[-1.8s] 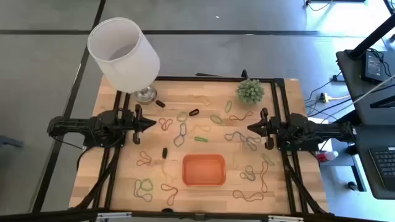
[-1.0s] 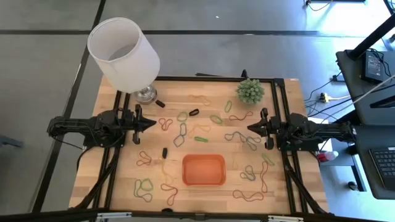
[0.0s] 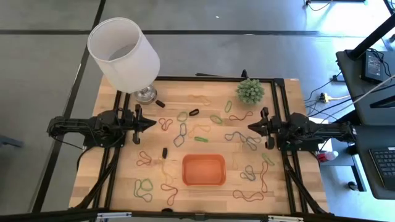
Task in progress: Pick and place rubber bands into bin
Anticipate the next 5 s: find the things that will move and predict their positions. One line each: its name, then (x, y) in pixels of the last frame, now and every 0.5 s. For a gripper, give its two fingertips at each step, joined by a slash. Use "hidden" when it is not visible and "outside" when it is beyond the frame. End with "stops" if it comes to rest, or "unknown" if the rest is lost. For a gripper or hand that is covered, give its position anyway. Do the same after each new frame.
robot's right gripper: (249, 127)/(248, 126) (241, 123)/(241, 123) (217, 109)/(218, 109) (221, 114)/(224, 110) (217, 122)/(219, 118) (219, 118)/(219, 118) (202, 133)/(202, 133) (200, 167)/(200, 167) (200, 173)/(201, 173) (200, 175)/(203, 172) (203, 173)/(206, 170)

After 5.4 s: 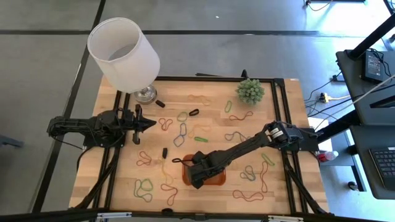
robot's left gripper: (157, 123)/(157, 123) (157, 123)/(157, 123) (157, 123)/(157, 123) (157, 123)/(157, 123) (157, 123)/(157, 123) (157, 122)/(157, 122) (156, 123)/(156, 123) (167, 129)/(167, 129) (189, 123)/(189, 123) (189, 114)/(190, 118) (171, 107)/(170, 111)
robot's right gripper: (203, 173)/(206, 170) (203, 173)/(206, 170) (200, 171)/(202, 169) (200, 170)/(202, 168) (200, 171)/(203, 168) (202, 168)/(205, 165) (218, 157)/(218, 157) (232, 152)/(232, 152) (239, 148)/(239, 148) (239, 148)/(239, 148) (237, 140)/(237, 140)

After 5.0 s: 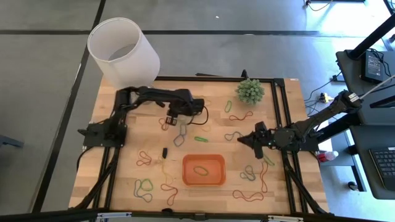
black rubber band: (160, 104) (160, 104) (160, 106) (160, 109) hidden hidden hidden hidden hidden hidden (202, 170)
robot's left gripper: (171, 107)/(170, 111) (165, 104)/(162, 108) (163, 107)/(162, 108) (162, 111)/(162, 111) (174, 113)/(174, 113) (199, 132)/(199, 132) (204, 162)/(204, 162) (202, 172)/(201, 173) (204, 170)/(201, 174) (202, 164)/(201, 167) (187, 150)/(187, 150)

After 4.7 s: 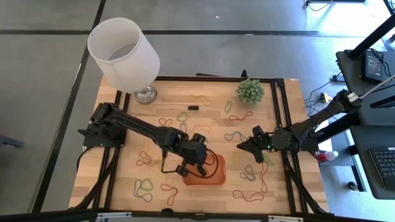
robot's left gripper: (199, 160)/(199, 160) (180, 144)/(180, 144) (161, 131)/(161, 131) (159, 124)/(159, 124) (159, 123)/(159, 123) (159, 123)/(159, 124) (159, 123)/(159, 124) (163, 120)/(163, 120) (167, 128)/(167, 128) (173, 138)/(173, 138) (173, 140)/(173, 140)
robot's right gripper: (237, 147)/(237, 147) (234, 142)/(234, 142) (212, 124)/(213, 124) (204, 125)/(206, 123) (203, 126)/(205, 124) (202, 129)/(203, 126) (204, 126)/(204, 126) (205, 125)/(205, 125) (210, 149)/(210, 149) (208, 164)/(208, 163) (206, 172)/(206, 172)

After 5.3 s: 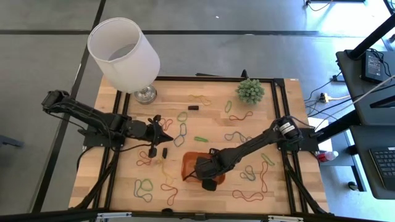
red rubber band: (165, 124) (165, 124) (165, 124) (165, 124) hidden (165, 124) hidden hidden (190, 134) (206, 146) (205, 156)
robot's left gripper: (173, 140)/(173, 140) (173, 140)/(173, 140) (173, 140)/(173, 140) (172, 129)/(172, 129) (167, 121)/(171, 123) (163, 118)/(170, 121) (164, 127)/(166, 128) (169, 127)/(169, 127) (187, 132)/(187, 132) (206, 149)/(206, 149) (205, 158)/(205, 158)
robot's right gripper: (207, 173)/(207, 172) (203, 175)/(204, 169) (215, 158)/(217, 155) (239, 147)/(239, 146) (243, 146)/(243, 145) (242, 147)/(243, 147) (238, 142)/(238, 141) (237, 143)/(237, 142) (237, 143)/(238, 142) (238, 144)/(239, 143) (241, 146)/(241, 145)

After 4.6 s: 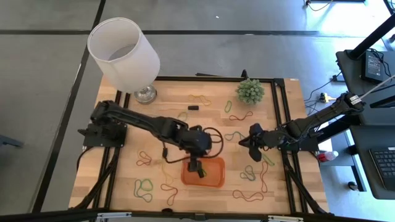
red rubber band: (207, 150) (204, 157) hidden hidden hidden hidden hidden (199, 176) stops
robot's left gripper: (206, 155)/(206, 155) (202, 159)/(202, 159) (198, 168)/(198, 168) (198, 167)/(198, 171) (200, 170)/(199, 176) (200, 169)/(199, 173) (199, 173)/(199, 173) (200, 168)/(200, 175) (200, 165)/(199, 166) (182, 146)/(182, 146) (167, 138)/(167, 138)
robot's right gripper: (239, 145)/(239, 144) (241, 146)/(241, 145) (242, 148)/(242, 147) (242, 149)/(242, 148) (242, 149)/(242, 148) (242, 148)/(242, 147) (242, 148)/(242, 147) (242, 148)/(242, 147) (242, 148)/(242, 147) (240, 148)/(240, 147) (236, 136)/(236, 136)

